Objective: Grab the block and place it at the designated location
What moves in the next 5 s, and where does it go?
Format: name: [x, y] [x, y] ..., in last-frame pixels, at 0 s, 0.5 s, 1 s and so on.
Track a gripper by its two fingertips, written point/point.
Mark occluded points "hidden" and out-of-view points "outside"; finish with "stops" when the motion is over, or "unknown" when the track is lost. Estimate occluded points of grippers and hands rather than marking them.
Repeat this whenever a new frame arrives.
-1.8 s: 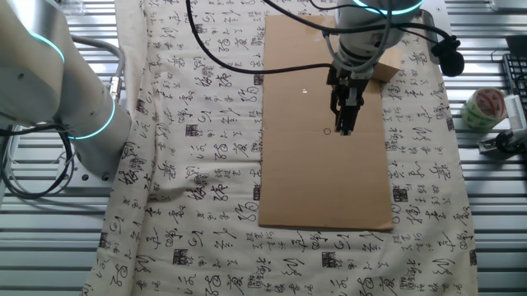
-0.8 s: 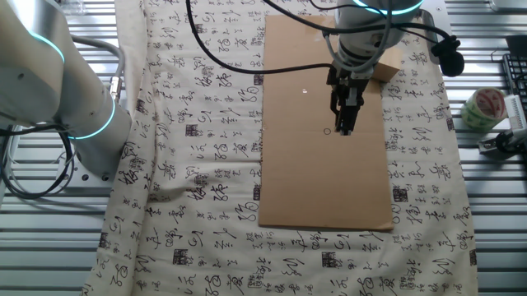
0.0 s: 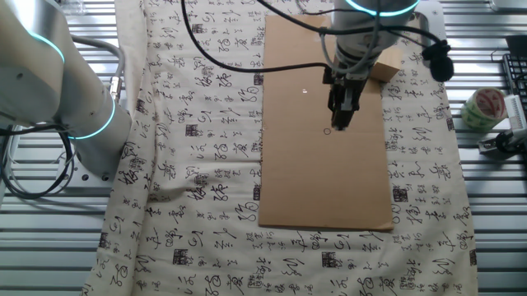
gripper: [337, 95]/[336, 126] [337, 108]/[336, 116] [336, 112]/[336, 112] [336, 112]/[336, 112] [336, 112]/[336, 112] [337, 111]/[337, 111] [340, 111]/[340, 111] [346, 104]/[346, 104] [352, 101]/[352, 101] [360, 97]/[360, 97] [368, 94]/[368, 94]

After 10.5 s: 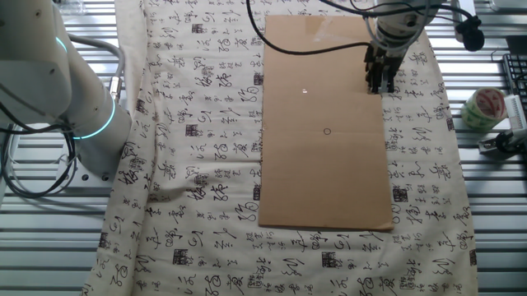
gripper: [371, 93]/[371, 93] [372, 93]/[372, 93] [371, 93]/[371, 93] [372, 93]/[372, 93] [372, 93]/[372, 93] [372, 93]/[372, 93] [377, 90]/[377, 90] [385, 85]/[385, 85] [392, 82]/[392, 82] [397, 76]/[397, 76] [400, 70]/[400, 70]

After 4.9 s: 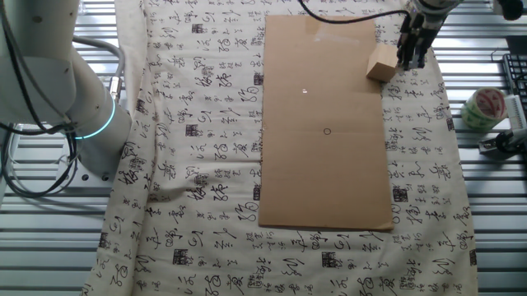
gripper: [399, 72]/[399, 72] [404, 65]/[404, 65] [407, 61]/[407, 61] [409, 58]/[409, 58] [409, 57]/[409, 57] [409, 54]/[408, 61] [410, 50]/[407, 66] [412, 39]/[408, 72] stops

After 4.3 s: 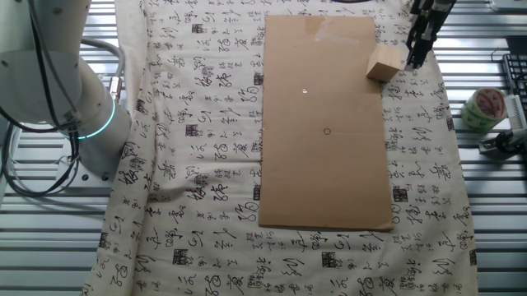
gripper: [412, 38]/[408, 71] [413, 38]/[408, 71] [412, 38]/[408, 71] [411, 38]/[410, 71] [410, 38]/[410, 71] [411, 38]/[410, 71] [411, 38]/[409, 71] [412, 37]/[408, 70] [408, 34]/[404, 66] [405, 31]/[401, 63] [402, 32]/[398, 64]

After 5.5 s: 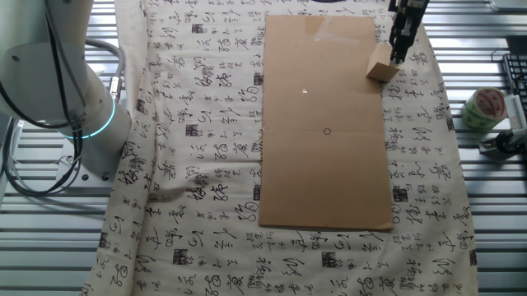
gripper: [397, 36]/[393, 67] [397, 37]/[392, 68] [395, 43]/[391, 67] [394, 43]/[390, 68] [394, 40]/[390, 71] [393, 42]/[389, 72] [392, 43]/[387, 74] [391, 44]/[386, 75] stops

